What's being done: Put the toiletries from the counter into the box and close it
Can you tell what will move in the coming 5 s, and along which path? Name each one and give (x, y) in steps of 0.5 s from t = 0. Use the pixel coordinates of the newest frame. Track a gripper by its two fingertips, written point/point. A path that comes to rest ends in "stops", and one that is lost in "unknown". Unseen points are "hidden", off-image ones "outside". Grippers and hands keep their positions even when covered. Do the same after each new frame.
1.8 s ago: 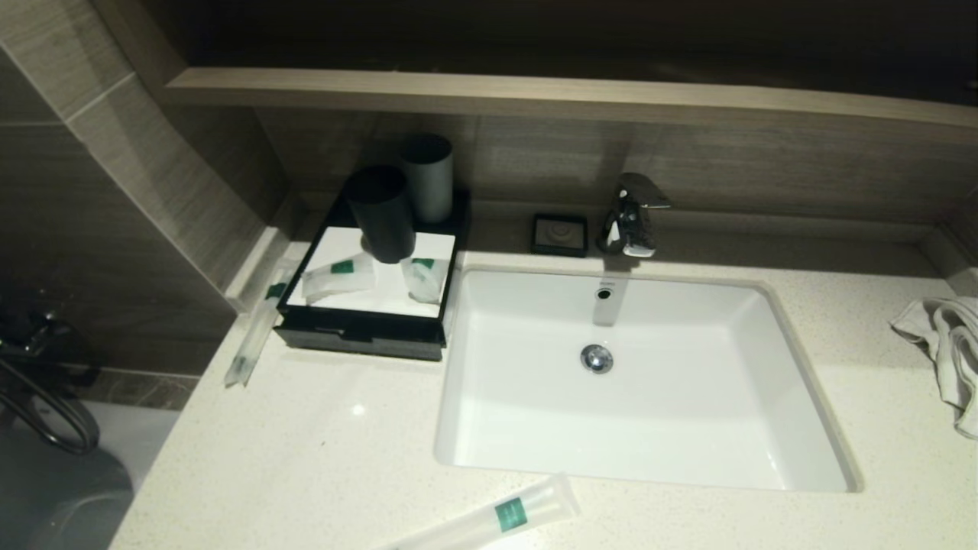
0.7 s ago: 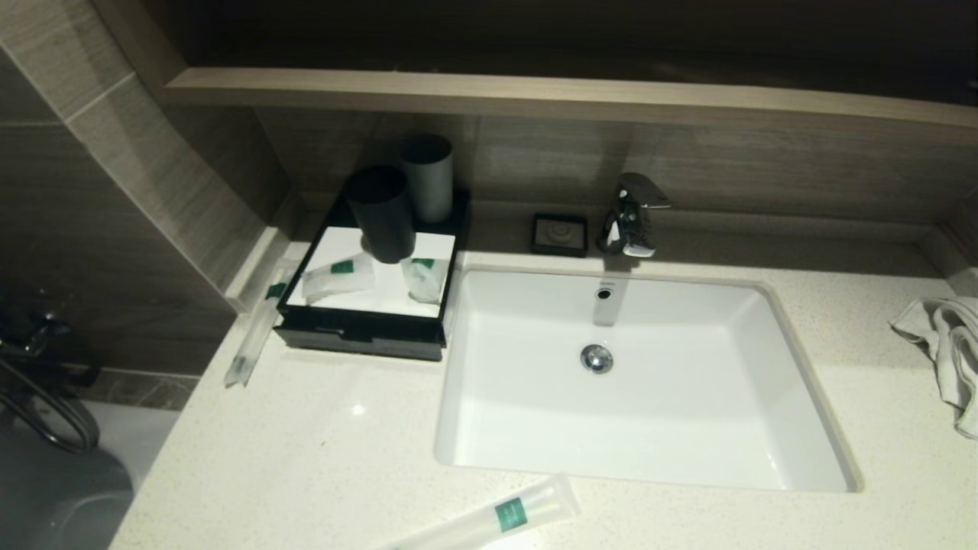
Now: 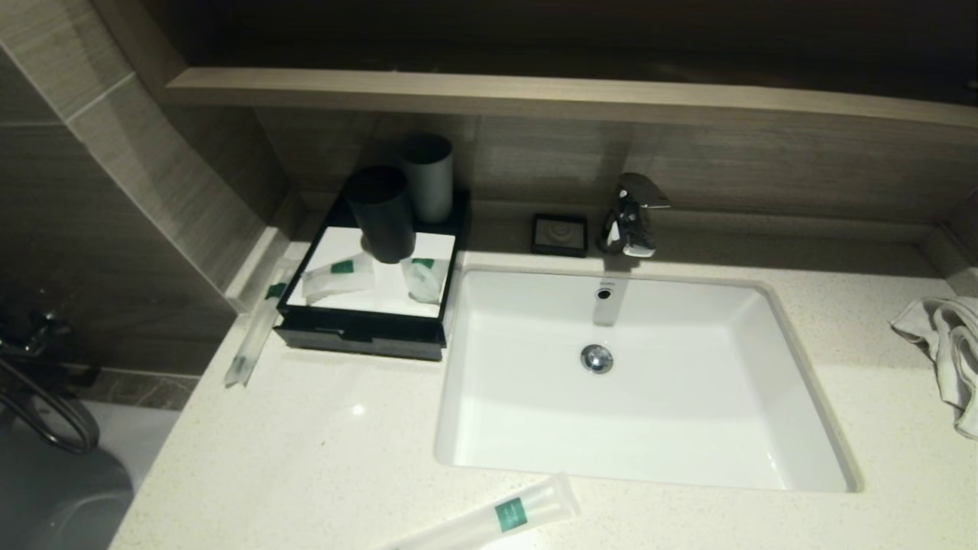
robot's left gripper: outside outside outside outside outside (16, 391)/(19, 391) (137, 395)/(139, 395) (221, 401)/(223, 401) (290, 378)/(292, 379) (333, 359)/(335, 359) (343, 349)/(344, 349)

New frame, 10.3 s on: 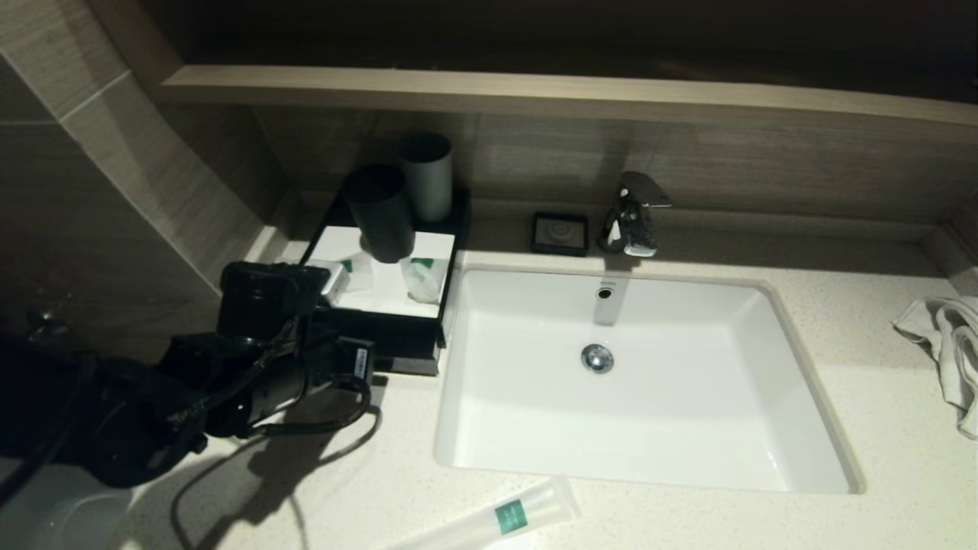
black box drawer: (373, 293) (371, 299) (368, 307) (366, 315) (364, 323) (360, 332) (356, 341) stops
wrapped comb with green label: hidden hidden (347, 318) (345, 322) (343, 330) (340, 338) (336, 347) stops
robot's left gripper: (359, 345)/(361, 346) (351, 349)/(353, 350) (344, 358)/(345, 358) (339, 365)/(341, 366) (331, 374)/(333, 375) (323, 389)/(325, 389) (324, 388)/(326, 389) (335, 346)/(337, 347) (336, 354)/(338, 355) (341, 367)/(342, 368) (333, 383)/(335, 384)

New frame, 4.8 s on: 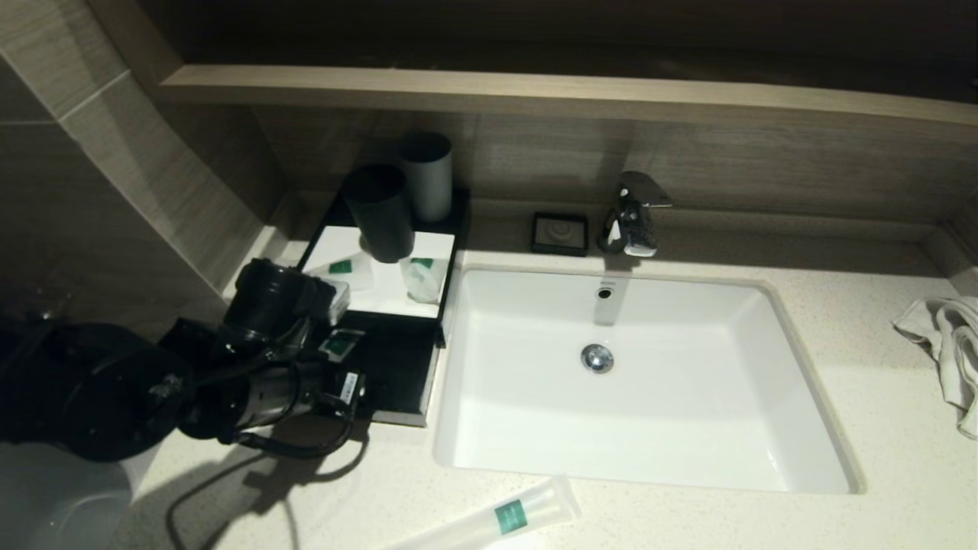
black box drawer: (356, 341) (355, 346) (350, 359) (346, 372) (343, 382) (340, 389) stops
wrapped comb with green label: (336, 347) (335, 351) (332, 362) (327, 374) (325, 381) (323, 386) stops
robot's left gripper: (338, 377)/(340, 377) (323, 395)/(325, 396) (310, 412)/(312, 413) (304, 427)/(306, 427) (296, 435)/(298, 436) (289, 446)/(291, 447) (301, 404)/(303, 405) (315, 336)/(317, 337) (351, 272)/(353, 272) (389, 259)/(391, 259) (386, 275)/(434, 276)

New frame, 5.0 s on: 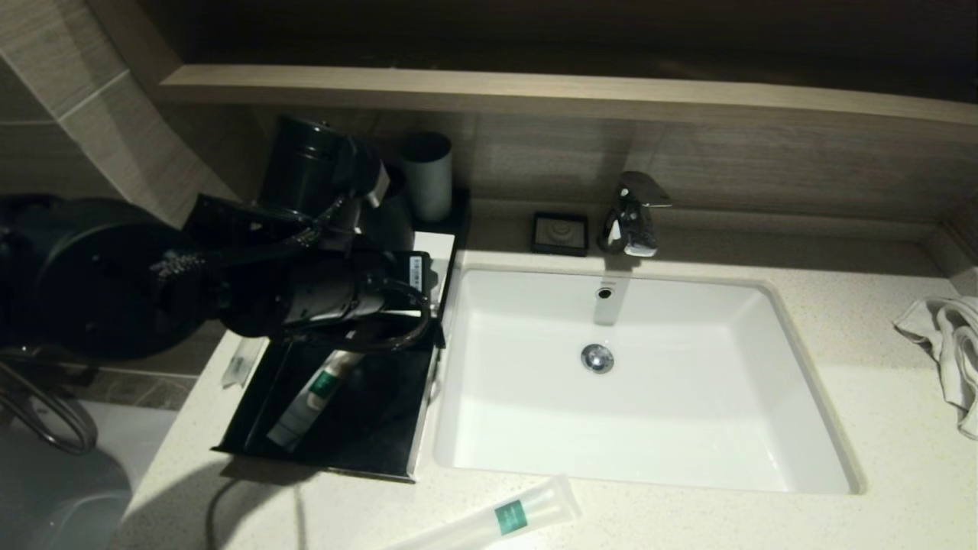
small puffy toiletry packet: (423, 278) (423, 278) (423, 278) (423, 278) (423, 278) (423, 278) (423, 278) (421, 273) (403, 295) (370, 340) (337, 385)
robot's left gripper: (386, 275)/(434, 276) (387, 284)/(457, 287) (385, 288)/(462, 293) (388, 295)/(467, 301) (389, 288)/(468, 295) (388, 287)/(467, 293) (410, 289)/(445, 293) (422, 287)/(424, 287) (409, 286)/(411, 287) (349, 349)/(352, 350) (327, 411)/(329, 412)

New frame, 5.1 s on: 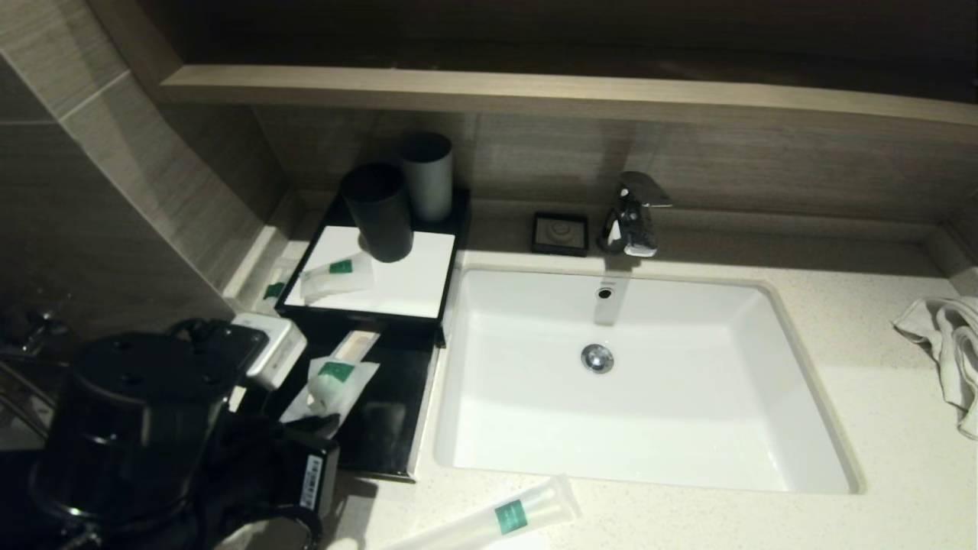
small puffy toiletry packet: (333, 391) (365, 396) (386, 395) (392, 391) (397, 378) stops
robot's left gripper: (329, 418)/(332, 418) (361, 420)/(363, 421) (384, 417)/(387, 417) (393, 418)/(395, 418) (396, 400)/(398, 400) (402, 393)/(404, 393) (395, 393)/(397, 393) (375, 388)/(415, 396) (347, 359)/(418, 368) (315, 308)/(357, 307) (303, 277)/(305, 277)

